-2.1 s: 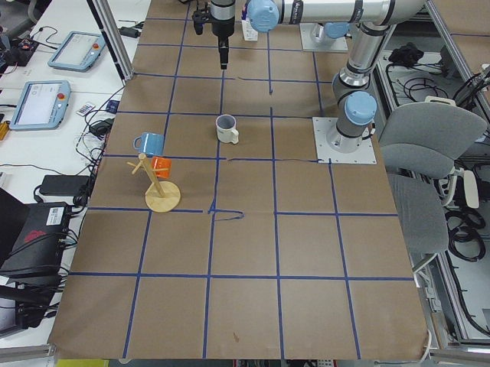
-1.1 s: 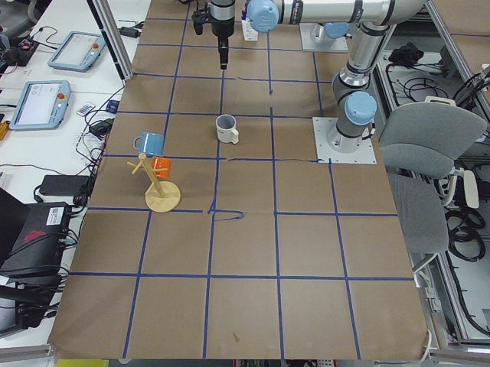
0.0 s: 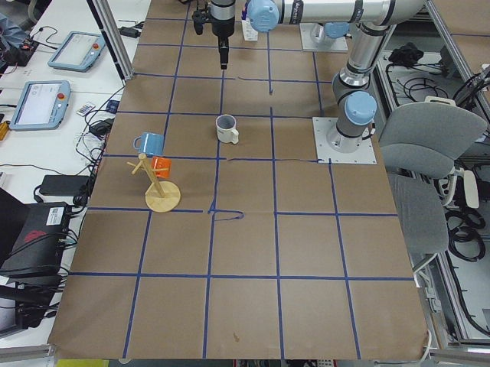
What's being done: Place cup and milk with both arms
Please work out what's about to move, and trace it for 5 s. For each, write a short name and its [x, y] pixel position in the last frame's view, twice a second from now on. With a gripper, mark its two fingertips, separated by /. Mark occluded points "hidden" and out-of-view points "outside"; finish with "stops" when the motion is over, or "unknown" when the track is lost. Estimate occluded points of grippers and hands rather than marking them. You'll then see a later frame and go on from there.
white mug: [227, 128] [227, 128] [227, 128] [227, 128] [227, 128] [227, 128] [225, 128] [222, 128] [223, 116] [225, 97] [230, 87]
black gripper: [224, 70]/[224, 65] [223, 74]/[223, 70] [222, 79]/[222, 75] [222, 88]/[222, 83] [223, 102]/[223, 97] [224, 116]/[224, 111] [224, 124]/[224, 119] [221, 122]/[221, 118] [221, 108]/[221, 105] [223, 89]/[223, 85] [228, 79]/[228, 76]

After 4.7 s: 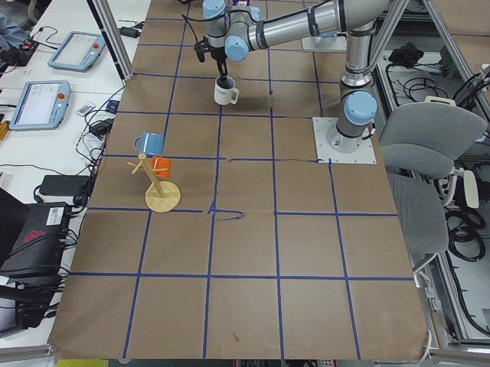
white mug: [225, 91] [232, 85] [239, 79] [246, 73] stops
blue and white milk carton: hidden hidden hidden hidden hidden hidden [235, 43] [238, 47] [240, 52] stops
black gripper: [224, 83]/[224, 80] [230, 77]/[230, 74] [237, 71]/[237, 68] [244, 66]/[244, 63] [242, 64]/[242, 60] [237, 65]/[237, 60] [232, 65]/[232, 60] stops

